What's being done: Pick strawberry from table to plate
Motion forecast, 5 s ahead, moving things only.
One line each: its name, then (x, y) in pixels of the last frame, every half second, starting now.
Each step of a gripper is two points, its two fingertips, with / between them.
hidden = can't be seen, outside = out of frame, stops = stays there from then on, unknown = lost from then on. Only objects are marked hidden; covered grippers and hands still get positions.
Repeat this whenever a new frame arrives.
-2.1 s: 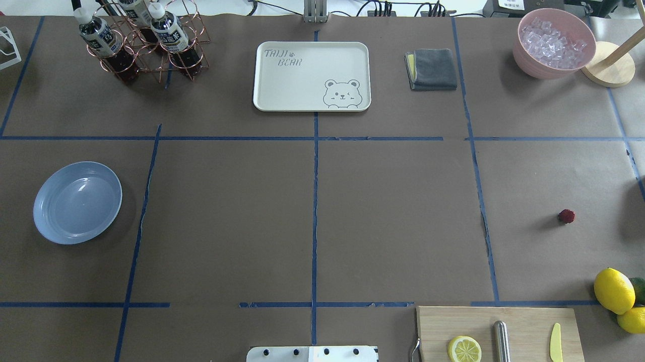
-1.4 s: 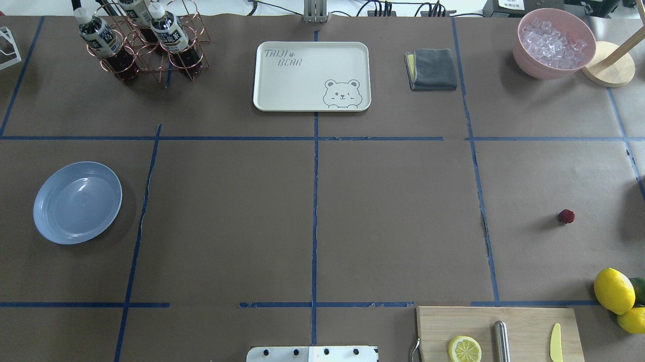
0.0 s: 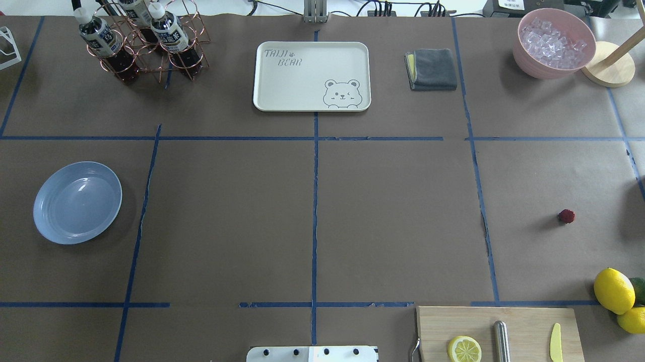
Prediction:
blue plate: (78, 202) (78, 202) (78, 202) (79, 203) (88, 202) (148, 197) (240, 198) (300, 200) (314, 196) (319, 196) (319, 197)
robot's left gripper: outside outside (15, 195)/(45, 199) (30, 200)/(51, 202) (50, 201)/(52, 201) (95, 192)/(96, 192) (220, 204)/(222, 204) (260, 203)/(262, 203) (274, 200)/(275, 200) (278, 202)/(281, 201) (264, 197)/(288, 192)
robot's right gripper: outside outside outside outside outside outside outside outside outside outside (633, 181)/outside

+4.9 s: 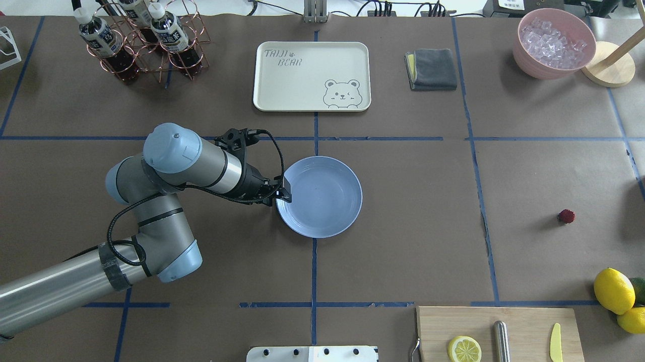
red strawberry: (566, 216) (566, 216) hidden hidden hidden (556, 214) (489, 202) (372, 191) (321, 186) (320, 195) (319, 200)
robot's left gripper: (269, 200)/(289, 196) (242, 187)/(267, 181) (232, 181)/(256, 175) (231, 181)/(256, 175) (231, 181)/(256, 175) (231, 182)/(255, 175) (211, 182)/(236, 177) (141, 181)/(166, 182) (111, 177)/(136, 179) stops
robot's right gripper: outside (587, 197)/(622, 196) (557, 217)/(593, 215) (546, 217)/(581, 215) (551, 217)/(577, 215) (551, 215)/(563, 215) (476, 201)/(488, 204) (353, 186)/(365, 191) (314, 183)/(325, 189) (312, 196)/(323, 202) (313, 198)/(324, 203)

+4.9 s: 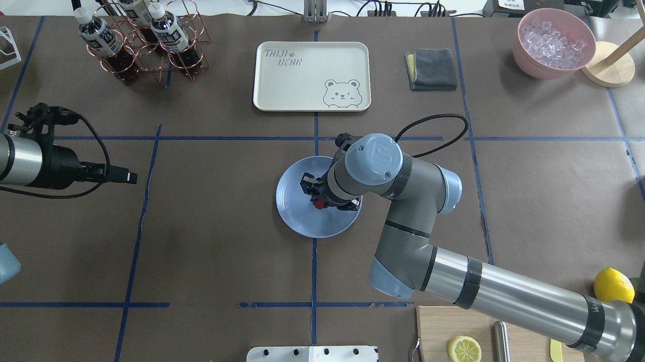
robot's left gripper: (109, 177)/(135, 179) (110, 176)/(136, 178) (111, 176)/(137, 178) (109, 177)/(135, 179) (79, 175)/(105, 182) (15, 154)/(41, 166) outside outside outside outside outside
robot's right gripper: (313, 199)/(324, 204) (313, 195)/(325, 200) (309, 192)/(332, 202) (308, 185)/(342, 201) (388, 174)/(425, 189) (536, 163)/(574, 166) outside outside stops

